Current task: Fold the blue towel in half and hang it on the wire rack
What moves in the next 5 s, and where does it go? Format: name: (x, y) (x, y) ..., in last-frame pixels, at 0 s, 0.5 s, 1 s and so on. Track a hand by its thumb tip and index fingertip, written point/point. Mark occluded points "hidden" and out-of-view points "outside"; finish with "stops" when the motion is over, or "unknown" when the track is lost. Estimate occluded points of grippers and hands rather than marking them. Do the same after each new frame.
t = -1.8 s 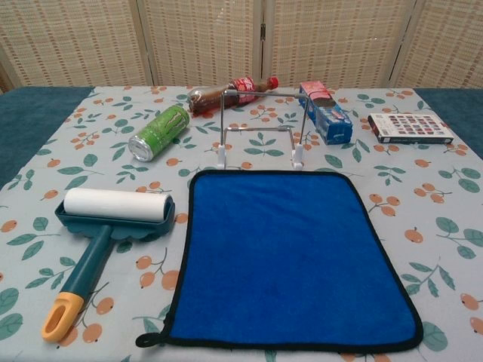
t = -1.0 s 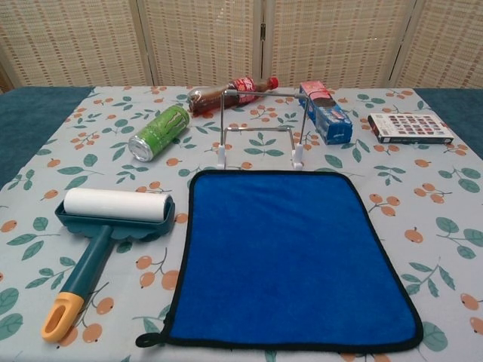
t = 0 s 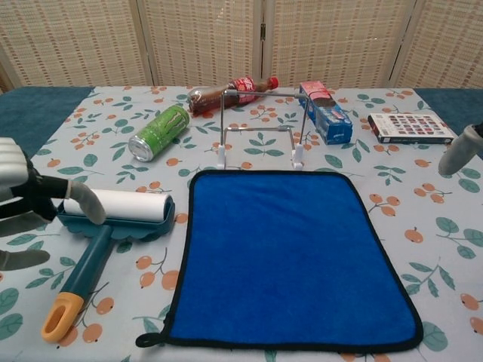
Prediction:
left robot hand: (48, 256)/(100, 221) (98, 302)/(151, 276) (127, 323)/(177, 300) (141, 327)/(187, 304) (154, 332)/(196, 308) (168, 334)/(208, 312) (174, 331)/(199, 316) (182, 326)/(190, 324) (185, 315)/(189, 315) stops
right robot hand: (481, 222)/(444, 173) (472, 271)/(421, 219) (478, 278)/(427, 224) (481, 278)/(430, 224) (481, 278)/(433, 224) (481, 275)/(438, 221) (481, 272)/(437, 218) (481, 266)/(438, 212) (457, 303)/(407, 251) (433, 330)/(392, 287) (423, 345)/(389, 309)

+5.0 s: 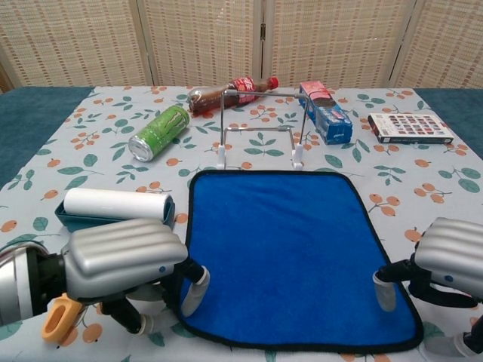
blue and grey towel: (291, 261) (290, 261) (288, 259) (288, 244) (284, 219) (282, 214) (279, 209) (274, 205) (272, 203) stops
left robot hand: (182, 315)/(186, 315) (180, 315)/(185, 314) (180, 311)/(184, 311) (181, 282)/(186, 281) (191, 221)/(195, 219) (185, 203)/(189, 199) (180, 187)/(183, 182) (176, 181)/(180, 176) (174, 173)/(182, 168) (160, 159)/(176, 146) (138, 144)/(157, 121)
right robot hand: (423, 345)/(389, 309) (414, 341)/(381, 308) (396, 328)/(379, 304) (395, 298)/(395, 282) (373, 236)/(375, 222) (361, 218)/(365, 206) (348, 201)/(354, 191) (338, 192)/(343, 182) (336, 189)/(333, 173) (335, 181)/(314, 148) (334, 172)/(311, 134)

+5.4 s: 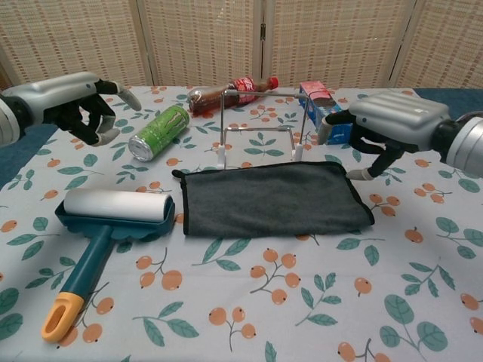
blue and grey towel: (272, 200) (272, 200) (272, 200) (272, 200) (272, 200) (271, 200) (270, 197) (277, 179) (301, 126) (300, 102) (285, 95)
left robot hand: (118, 132)/(139, 109) (72, 113)/(95, 89) (66, 115)/(89, 90) (62, 120)/(84, 92) (60, 120)/(81, 90) (56, 119)/(77, 90) (47, 115)/(68, 85) (28, 107)/(50, 76) (11, 102)/(35, 71) (5, 105)/(29, 73) (0, 109)/(23, 75)
right robot hand: (347, 175)/(321, 143) (389, 201)/(365, 179) (374, 207)/(351, 187) (366, 208)/(342, 192) (361, 205)/(335, 192) (353, 202)/(333, 191) (349, 191)/(336, 180) (347, 141)/(336, 127) (339, 45)/(328, 28) (322, 16)/(310, 0) (303, 14)/(291, 0)

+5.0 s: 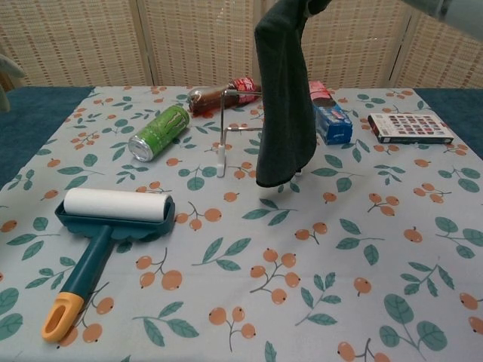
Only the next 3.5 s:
blue and grey towel: (285, 95) (259, 92) (258, 91) (257, 98) (257, 121) (257, 126) stops
left robot hand: (0, 109)/(23, 75) (0, 113)/(5, 79) outside outside outside outside outside outside
right robot hand: (303, 14)/(291, 0) (273, 21)/(261, 0) (268, 27)/(258, 7) (268, 43)/(259, 24) (270, 57)/(255, 21) (290, 47)/(277, 12) (435, 58)/(430, 25) outside

